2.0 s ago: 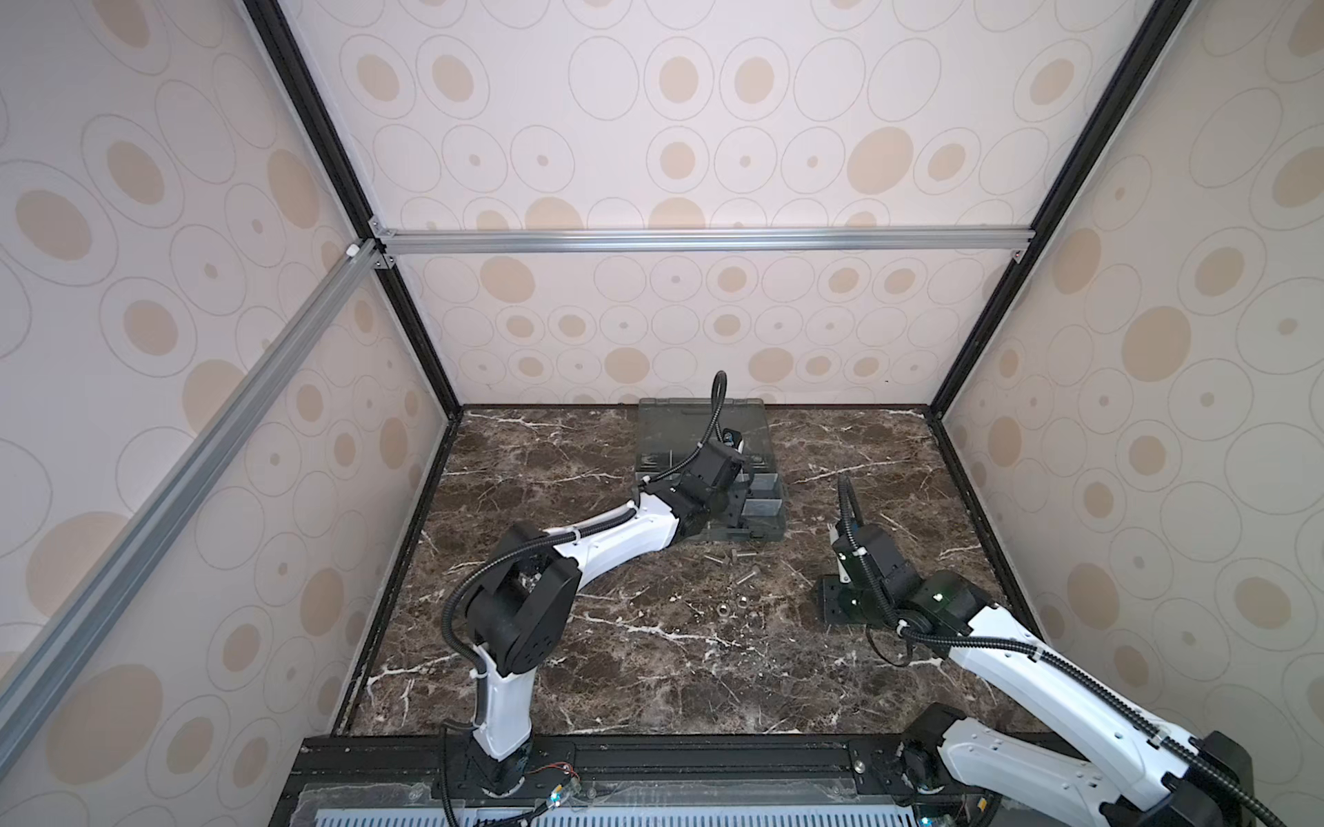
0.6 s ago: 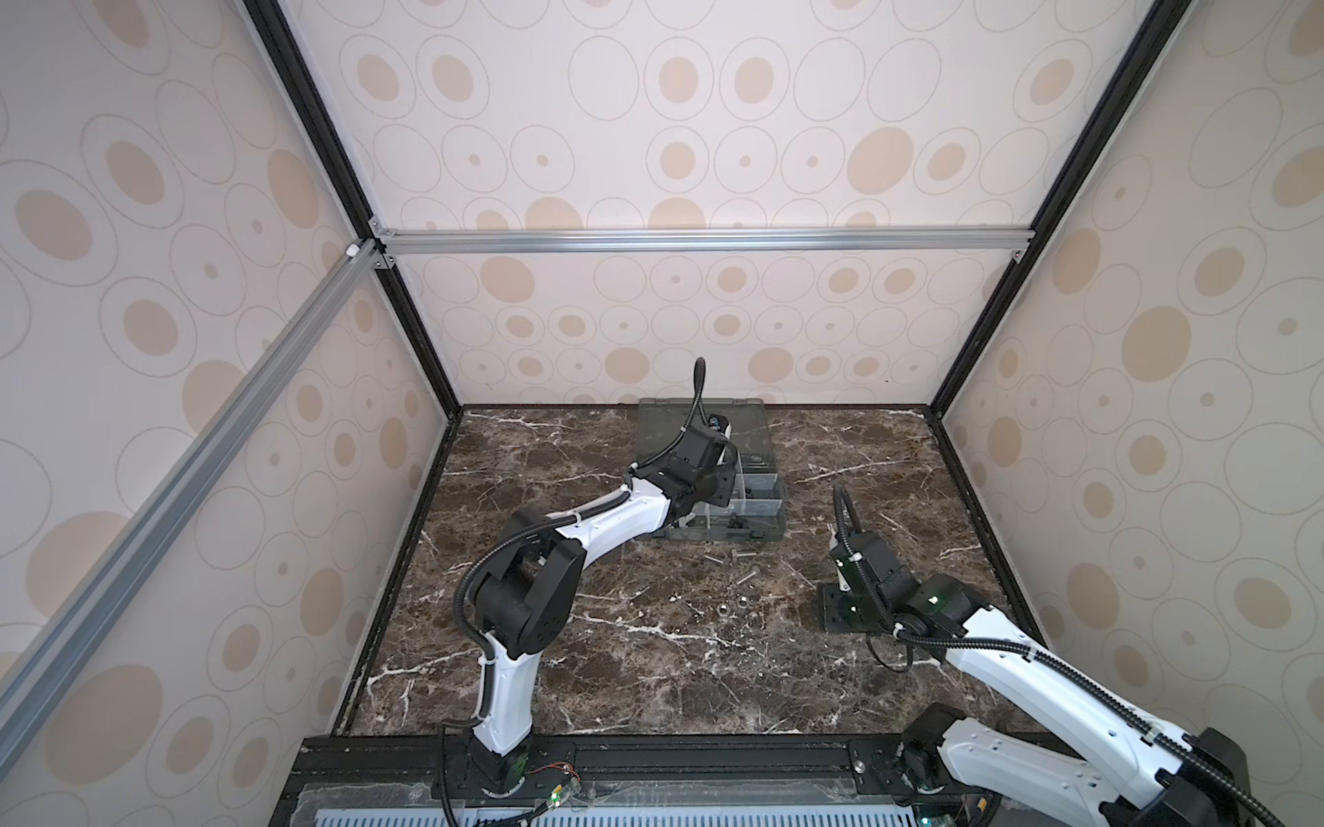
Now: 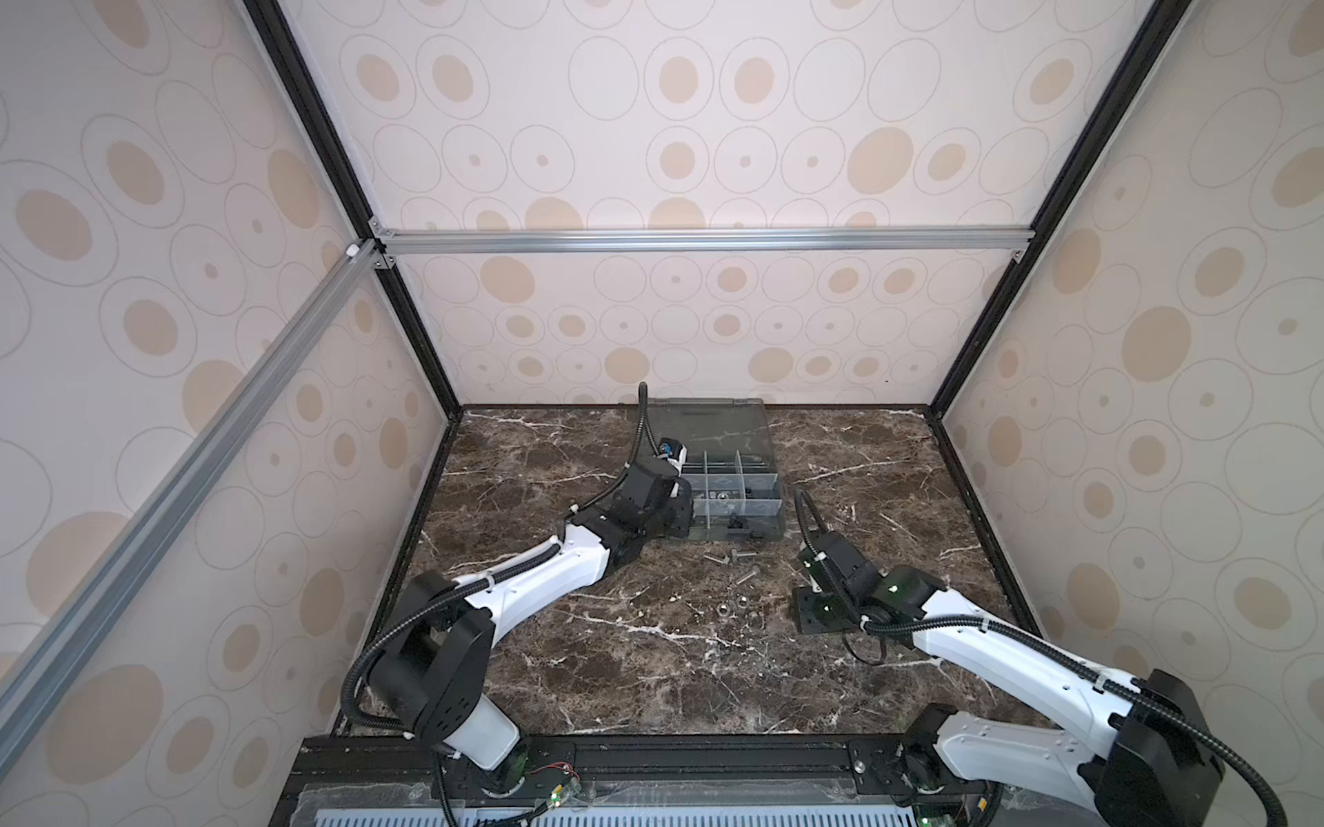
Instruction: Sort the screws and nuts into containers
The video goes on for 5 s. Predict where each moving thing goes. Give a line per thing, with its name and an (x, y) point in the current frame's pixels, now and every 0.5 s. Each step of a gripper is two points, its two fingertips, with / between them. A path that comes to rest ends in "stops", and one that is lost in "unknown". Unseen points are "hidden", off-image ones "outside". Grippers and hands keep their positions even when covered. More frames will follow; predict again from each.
robot's left gripper: (674, 498)/(691, 500) (650, 516)/(667, 518) (639, 533)/(657, 533) (634, 543)/(652, 543) stops
robot's right gripper: (793, 612)/(816, 611) (765, 612)/(787, 610) (740, 613)/(762, 609) (724, 612)/(745, 607) (715, 614)/(735, 608) (716, 614)/(733, 609) (718, 613)/(729, 610) (719, 606)/(729, 602) (715, 500)/(725, 499) (716, 493)/(725, 493) (720, 487)/(730, 487)

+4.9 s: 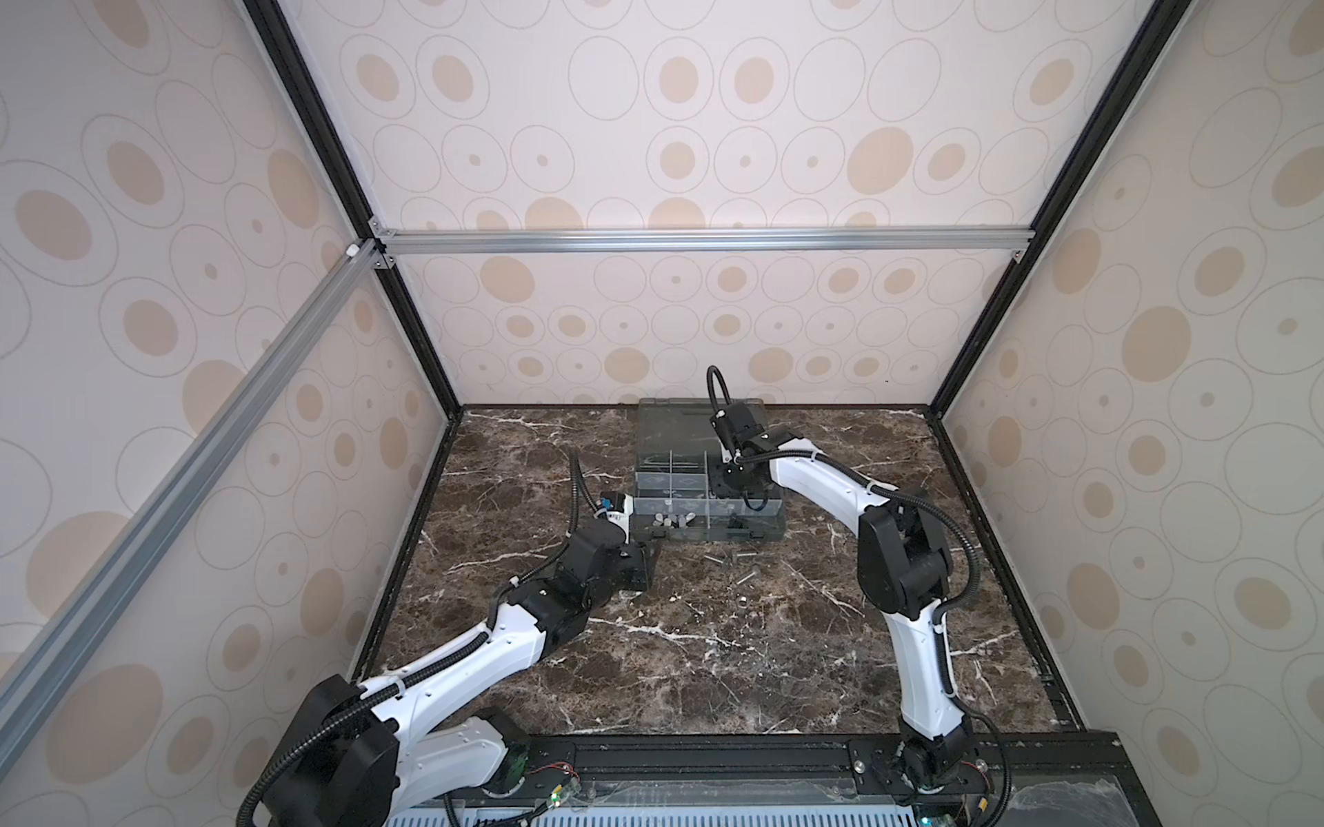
robot's left gripper: (641, 549)/(659, 548) (647, 552)/(665, 551) (661, 543)/(677, 543) (686, 545)/(703, 547) (704, 563)/(722, 569) (724, 583)/(741, 592) (730, 592)/(748, 602) (737, 591)/(756, 603) stops
robot's right gripper: (719, 489)/(729, 489) (722, 487)/(741, 487) (730, 476)/(752, 476) (780, 528)/(804, 528) (813, 582)/(839, 584) (822, 591)/(848, 594) (825, 593)/(851, 597) (829, 598)/(855, 602) (834, 600)/(861, 604) stops

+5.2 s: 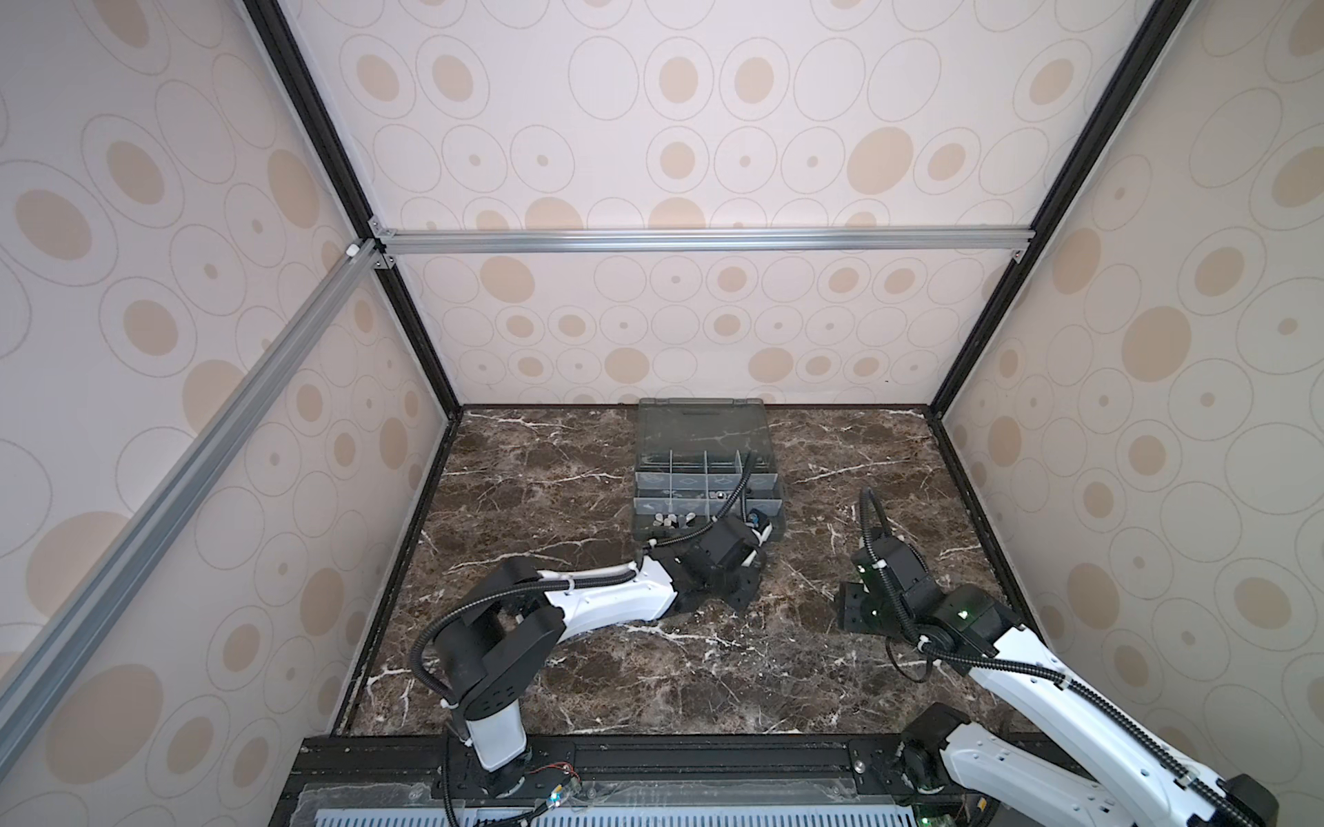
robot's left gripper: (745, 572)/(755, 578) (723, 475)/(732, 477) (729, 477)/(740, 480) (726, 475)/(743, 478) (708, 475)/(726, 478) (685, 489)/(704, 492) (665, 504)/(686, 506) (646, 516)/(667, 517) (640, 523)/(661, 523) stops
robot's right gripper: (839, 602)/(866, 607) (838, 602)/(866, 607) (839, 602)/(866, 607) (840, 607)/(867, 612) (834, 611)/(861, 615) (827, 610)/(854, 614) (807, 610)/(834, 611) (774, 596)/(800, 594) (746, 589)/(778, 582) (734, 587)/(766, 577) (732, 583)/(760, 574)

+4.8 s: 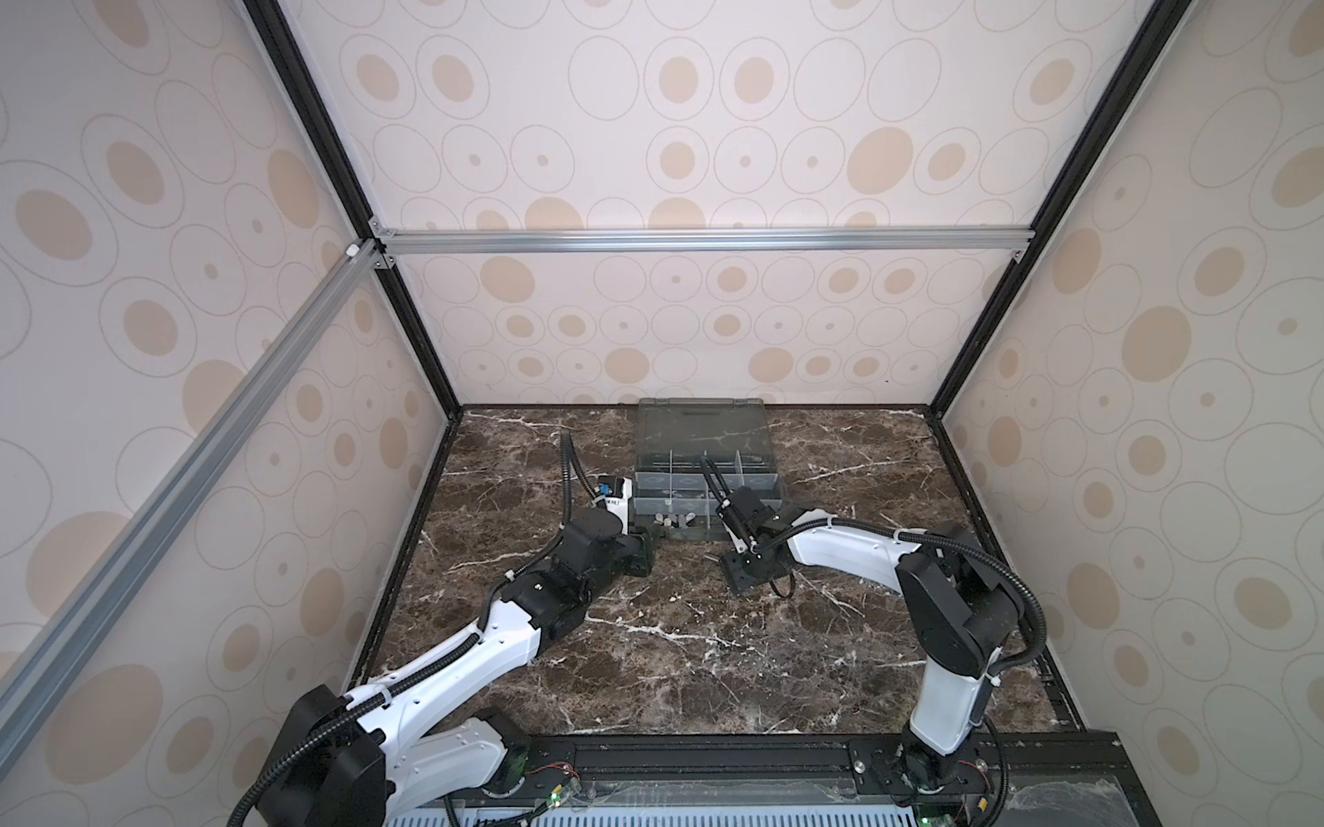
robot's left gripper: (638, 528)/(659, 528) (638, 529)/(660, 529) (637, 531)/(658, 531) (632, 537)/(653, 537) (633, 542)/(654, 541) (633, 543)/(654, 542) (638, 545)/(659, 545) (647, 557)/(668, 557) (680, 557)/(703, 562) (699, 559)/(725, 569) (701, 560)/(728, 572)
robot's right gripper: (731, 582)/(761, 572) (735, 582)/(758, 574) (734, 579)/(757, 571) (685, 491)/(708, 487) (681, 494)/(703, 491) (677, 490)/(704, 487) (681, 488)/(710, 485) (736, 522)/(767, 518) (781, 568)/(814, 566) (791, 576)/(825, 576) (791, 576)/(825, 577)

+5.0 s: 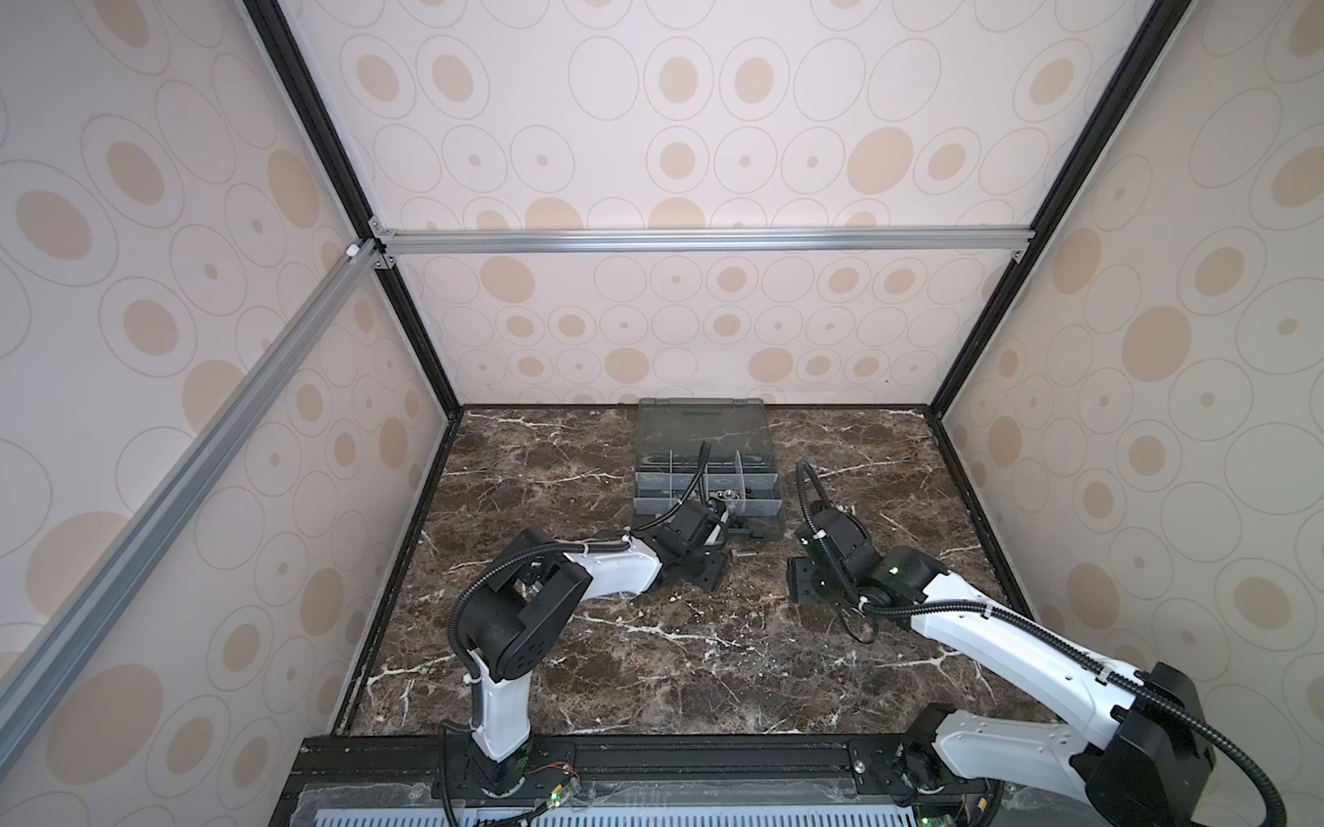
robot's left gripper: (701, 560)/(729, 571) (708, 557)/(734, 568) (713, 556)/(733, 564) (708, 554)/(729, 562) (699, 493)/(721, 498) (682, 487)/(702, 491) (680, 482)/(705, 487) (679, 475)/(706, 481) (672, 470)/(700, 475) (645, 499)/(675, 503) (635, 522)/(665, 524)
robot's right gripper: (791, 576)/(825, 577) (792, 577)/(826, 577) (794, 578)/(828, 578) (796, 576)/(831, 576) (802, 576)/(837, 577) (812, 582)/(848, 583) (813, 585)/(849, 586) (813, 587)/(849, 588) (804, 586)/(840, 587) (778, 588)/(814, 588) (752, 576)/(789, 577)

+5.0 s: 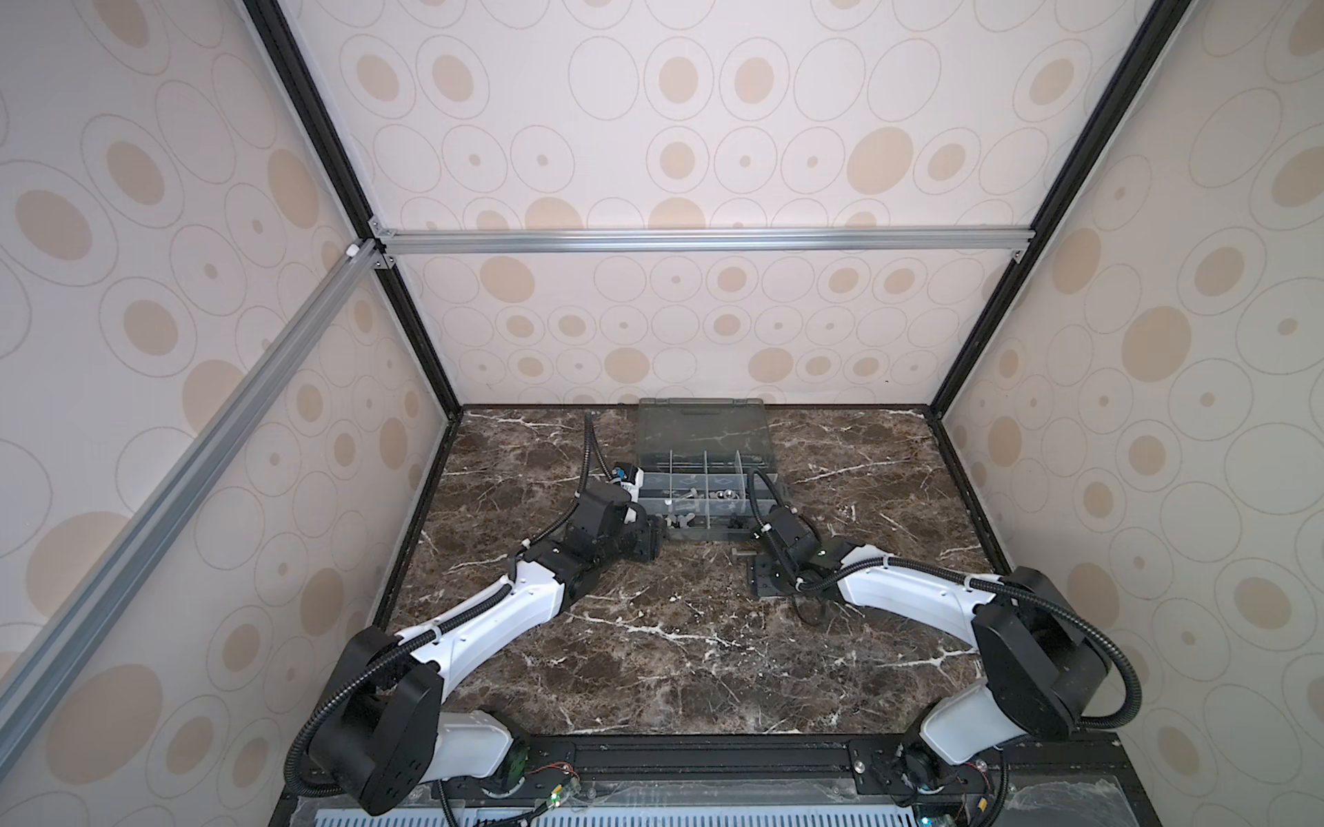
metal screw: (743, 554) (743, 554) hidden hidden hidden hidden hidden hidden hidden hidden (681, 494)
robot's right gripper: (752, 576)/(789, 577) (738, 571)/(775, 573) (730, 568)/(768, 569) (725, 565)/(763, 566) (722, 558)/(758, 559) (725, 553)/(752, 553) (726, 557)/(749, 557) (709, 539)/(732, 539) (674, 487)/(697, 486) (677, 488)/(704, 487) (677, 485)/(708, 484)

